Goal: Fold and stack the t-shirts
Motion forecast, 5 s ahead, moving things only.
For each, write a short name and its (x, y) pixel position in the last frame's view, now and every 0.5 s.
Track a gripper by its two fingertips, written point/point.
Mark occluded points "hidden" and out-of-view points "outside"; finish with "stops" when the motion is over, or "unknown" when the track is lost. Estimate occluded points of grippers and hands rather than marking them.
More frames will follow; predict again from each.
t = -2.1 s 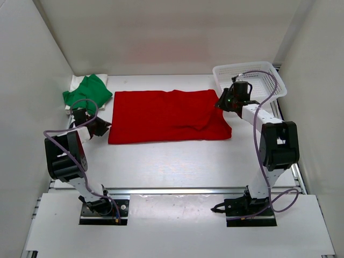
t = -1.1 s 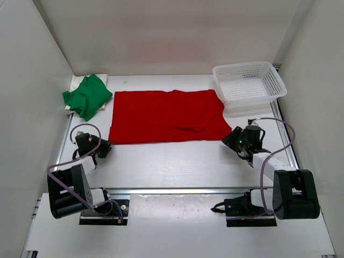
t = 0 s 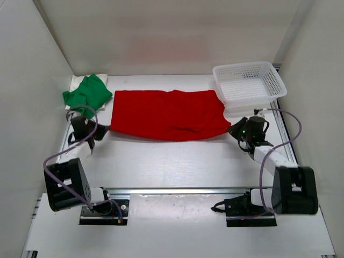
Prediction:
red t-shirt: (169, 114) (168, 116) (167, 118) (168, 117) (169, 114) (170, 111) (170, 115) (169, 125) (168, 133) stops
robot's left gripper: (109, 126)/(109, 126) (87, 71)/(87, 71) (90, 73)/(90, 73) (106, 70)/(106, 70) (93, 66)/(93, 66) (114, 121)/(114, 121) (105, 136)/(105, 136) (104, 156)/(104, 156) (105, 138)/(107, 136) (141, 158)/(142, 158) (136, 151)/(137, 151)
robot's right gripper: (228, 128)/(229, 128) (254, 61)/(256, 61) (238, 44)/(240, 45) (212, 47)/(213, 48) (225, 39)/(227, 39) (219, 127)/(220, 127) (225, 146)/(226, 147) (226, 158)/(227, 158) (225, 143)/(226, 143) (190, 154)/(191, 154) (191, 162)/(192, 162)

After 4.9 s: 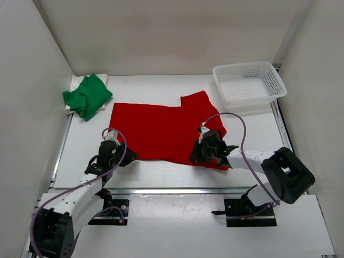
red t-shirt: (168, 133) (173, 139) (171, 140) (169, 142) stops
robot's left gripper: (136, 155)/(137, 154) (138, 155)/(139, 155) (130, 161)/(131, 160) (122, 118)/(123, 117) (114, 109)/(117, 107) (114, 111)/(117, 109) (117, 110)/(117, 110) (117, 109)/(117, 109) (117, 108)/(117, 108) (118, 109)/(118, 109) (114, 106)/(114, 106)
robot's right gripper: (190, 159)/(191, 159) (195, 163)/(197, 163) (189, 166)/(191, 166) (192, 123)/(194, 123) (193, 117)/(194, 117) (193, 114)/(194, 115) (198, 105)/(201, 106) (205, 101)/(211, 101) (205, 99)/(210, 99) (206, 98)/(207, 98) (211, 106)/(212, 106)

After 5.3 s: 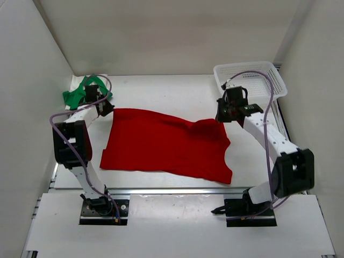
red t-shirt: (167, 146) (165, 150) (166, 154) (166, 154) (166, 154) (166, 154) (165, 154) (164, 153) (163, 153) (162, 151) (151, 137)
robot's left gripper: (113, 109)/(113, 109) (109, 117)/(109, 117) (105, 133)/(105, 133) (105, 122)/(108, 119) (119, 140)/(120, 139) (123, 132)/(125, 130) (137, 129)/(138, 127) (125, 132)/(125, 130) (123, 128)/(124, 126) (140, 126)/(143, 125) (137, 137)/(140, 135)
robot's right gripper: (216, 119)/(217, 119) (223, 139)/(225, 139) (221, 157)/(223, 157) (221, 159)/(223, 159) (197, 161)/(198, 161) (209, 145)/(213, 145) (221, 133)/(224, 135) (226, 137)/(226, 137) (224, 137)/(227, 139) (205, 141)/(206, 142) (177, 110)/(178, 110)

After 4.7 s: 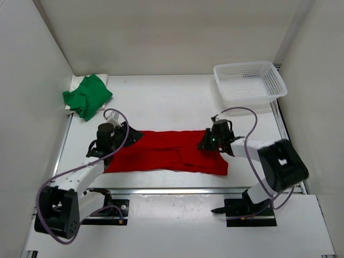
red t-shirt: (161, 151) (144, 128) (144, 127) (144, 127) (144, 127) (159, 129) (172, 131) (175, 132) (175, 134) (175, 132) (175, 123)
robot's left gripper: (140, 135)/(143, 133) (135, 139)/(139, 138) (131, 140)/(135, 138) (129, 137)/(133, 136) (131, 139)/(135, 137) (132, 140)/(136, 138) (139, 154)/(144, 153) (146, 171)/(152, 170) (152, 175)/(153, 175) (150, 178)/(150, 178) (153, 137)/(153, 137)
robot's right gripper: (198, 146)/(199, 147) (169, 90)/(170, 91) (167, 119)/(170, 118) (145, 149)/(151, 149) (153, 141)/(156, 142) (150, 143)/(151, 143) (192, 135)/(197, 137) (201, 170)/(206, 171) (199, 177)/(200, 178) (200, 175)/(201, 175) (201, 134)/(202, 134)

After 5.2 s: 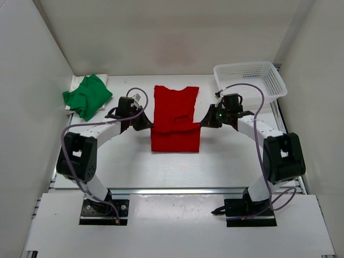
red t-shirt: (175, 119) (175, 116) (175, 116) (174, 116) (172, 118) (171, 120) (171, 120) (170, 122) (170, 136) (170, 129) (170, 118)
robot's left gripper: (153, 126)/(153, 126) (155, 120)/(155, 120) (162, 123)/(164, 123) (163, 143)/(164, 142) (160, 147)/(162, 146) (147, 146)/(152, 144) (146, 147)/(151, 146) (149, 148)/(149, 148) (148, 166)/(148, 166) (149, 108)/(149, 108) (144, 109)/(150, 104)
robot's right gripper: (200, 124)/(201, 125) (197, 118)/(199, 119) (187, 115)/(188, 114) (173, 132)/(174, 132) (175, 107)/(176, 107) (186, 128)/(187, 128) (188, 147)/(194, 148) (189, 150)/(190, 151) (195, 171)/(196, 171) (194, 108)/(195, 108) (190, 102)/(196, 104)

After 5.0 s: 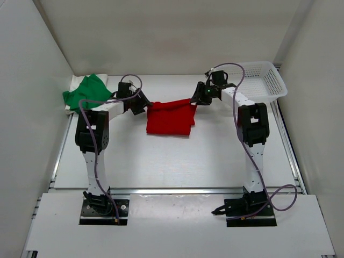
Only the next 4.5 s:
red t-shirt: (170, 118) (170, 118) (174, 132) (176, 138) (176, 137) (178, 137) (175, 120) (127, 91) (95, 85) (94, 87)
robot's left gripper: (145, 110)/(152, 105) (161, 116)/(167, 113) (170, 147)/(176, 144) (153, 132)/(158, 128) (143, 135)/(152, 128) (145, 147)/(156, 143) (169, 131)/(169, 131) (127, 66)/(127, 66) (88, 126)/(89, 112) (131, 120)/(142, 113)
robot's right gripper: (190, 102)/(196, 104) (180, 115)/(181, 115) (191, 139)/(192, 139) (184, 131)/(185, 131) (183, 122)/(184, 122) (180, 111)/(187, 113) (184, 118)/(191, 118) (191, 130)/(197, 132) (185, 136)/(191, 137) (181, 150)/(193, 149)

